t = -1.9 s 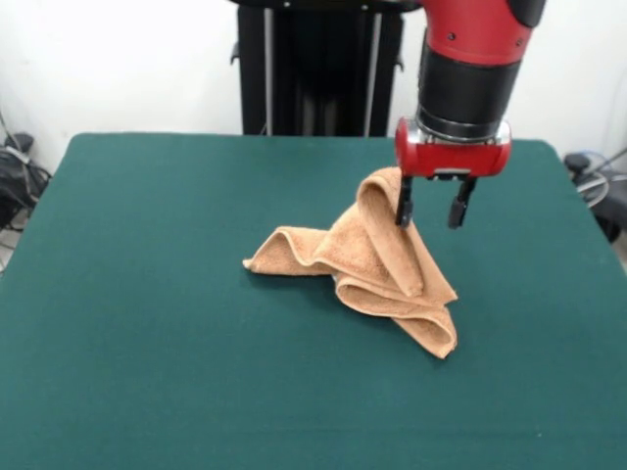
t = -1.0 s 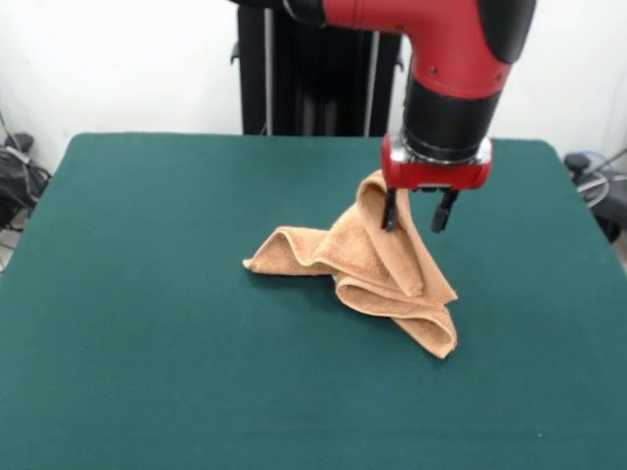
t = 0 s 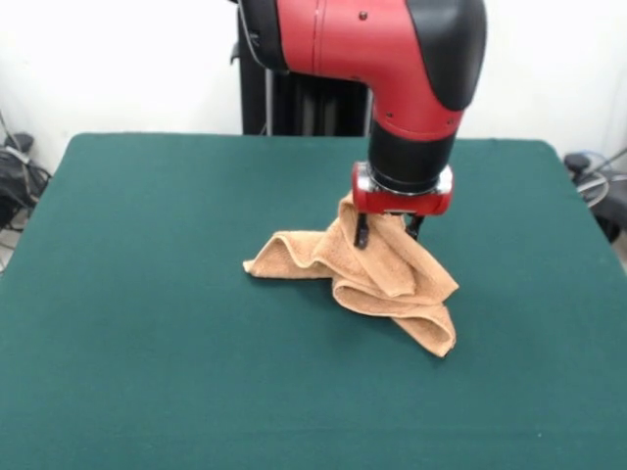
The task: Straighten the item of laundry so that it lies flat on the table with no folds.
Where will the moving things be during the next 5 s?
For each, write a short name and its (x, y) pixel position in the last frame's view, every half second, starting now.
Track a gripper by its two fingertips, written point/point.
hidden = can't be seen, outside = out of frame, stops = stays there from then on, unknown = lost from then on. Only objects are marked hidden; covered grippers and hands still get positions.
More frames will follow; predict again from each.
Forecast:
gripper: (401, 248)/(366, 248) (406, 248)/(372, 248) (406, 249)/(372, 248) (404, 247)/(371, 247) (406, 247)/(372, 247) (406, 247)/(372, 247) (406, 247)/(372, 247) (406, 247)/(372, 247) (406, 247)/(372, 246) (388, 247)/(387, 247) (392, 246)/(392, 246)

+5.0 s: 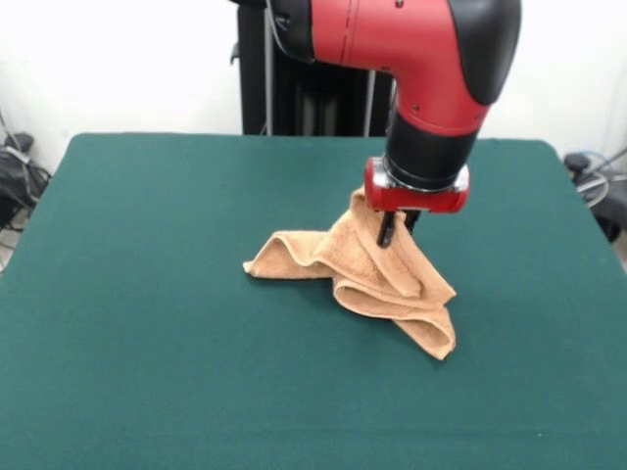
orange towel: (372, 267) (378, 265) (395, 260) (407, 256) (410, 256) (415, 251) (419, 247) (428, 243) (446, 237) (457, 235) (454, 233)
gripper: (393, 247)/(392, 247) (404, 246)/(404, 246) (434, 241)/(434, 241) (454, 232)/(453, 232) (461, 237)/(461, 237) (478, 230)/(478, 230) (485, 222)/(485, 222) (504, 222)/(504, 222) (526, 219)/(525, 219) (539, 215)/(539, 215) (534, 213)/(534, 213)

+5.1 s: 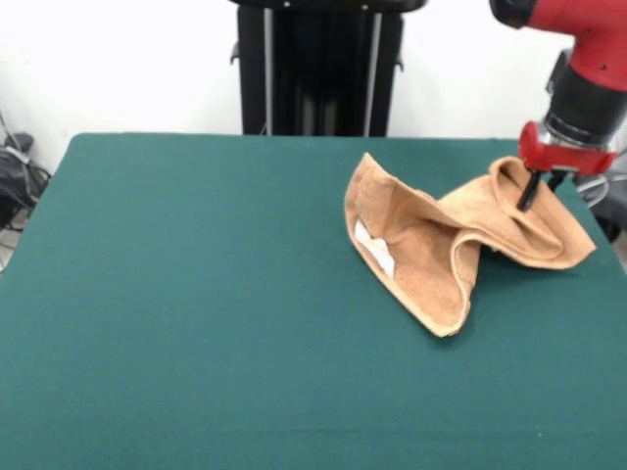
orange towel: (454, 232) (450, 229) (451, 229) (459, 227) (450, 226) (420, 226) (380, 222) (320, 216) (273, 216) (241, 221) (223, 226)
gripper: (530, 213)/(530, 213) (522, 210)/(521, 210) (522, 209)/(522, 209) (530, 204)/(529, 204) (526, 207)/(526, 207) (447, 195)/(446, 195) (333, 162)/(333, 161) (243, 166)/(243, 166) (190, 169)/(190, 169) (165, 172)/(165, 172) (139, 183)/(138, 183)

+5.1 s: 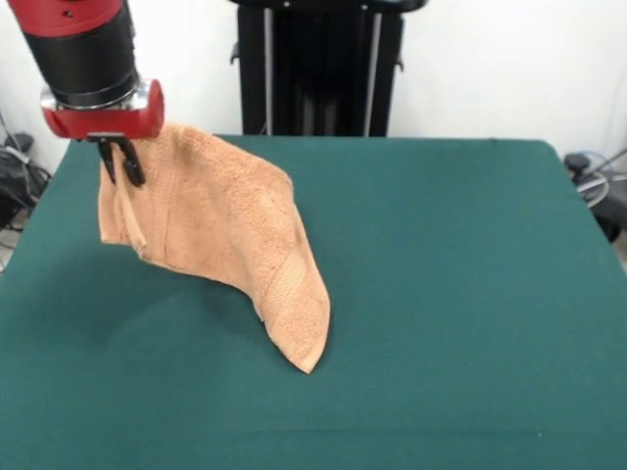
orange towel: (219, 227) (186, 230) (139, 226) (108, 222) (120, 223) (168, 229) (198, 237) (227, 244) (262, 247) (289, 242) (305, 240)
gripper: (131, 184)/(131, 184) (89, 186)/(89, 186) (36, 182)/(36, 182) outside (38, 178)/(38, 178) (130, 180)/(130, 180) (216, 182)/(216, 182) (281, 197)/(281, 198) (350, 211)/(349, 211) (391, 210)/(391, 210) (405, 224)/(404, 224)

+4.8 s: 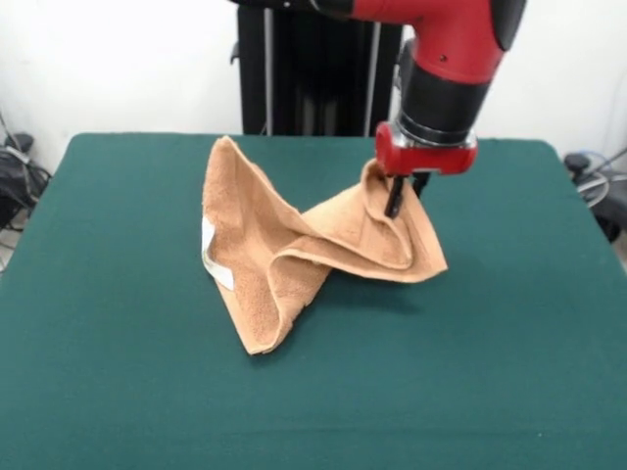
orange towel: (302, 240) (310, 240) (315, 238) (318, 238) stops
gripper: (400, 217)/(400, 217) (407, 224)/(407, 224) (412, 223)/(412, 223) (414, 223)/(413, 223) (415, 223)/(415, 223) (428, 223)/(404, 223) (431, 223)/(403, 223) (434, 223)/(406, 223) (448, 219)/(418, 218) (453, 199)/(422, 197) (445, 193)/(413, 190)

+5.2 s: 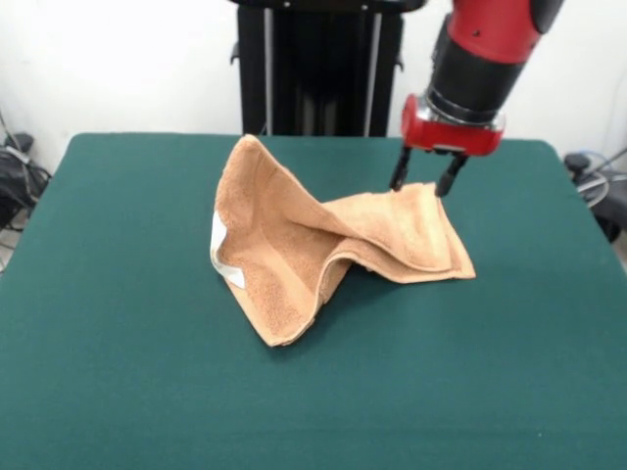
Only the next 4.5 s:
gripper: (432, 195)/(399, 191) (402, 199)/(368, 194) (382, 204)/(348, 199) (358, 205)/(323, 199) (336, 208)/(302, 202) (348, 206)/(315, 203) (370, 198)/(337, 198) (378, 179)/(344, 179) (382, 170)/(347, 171) (367, 184)/(333, 189)

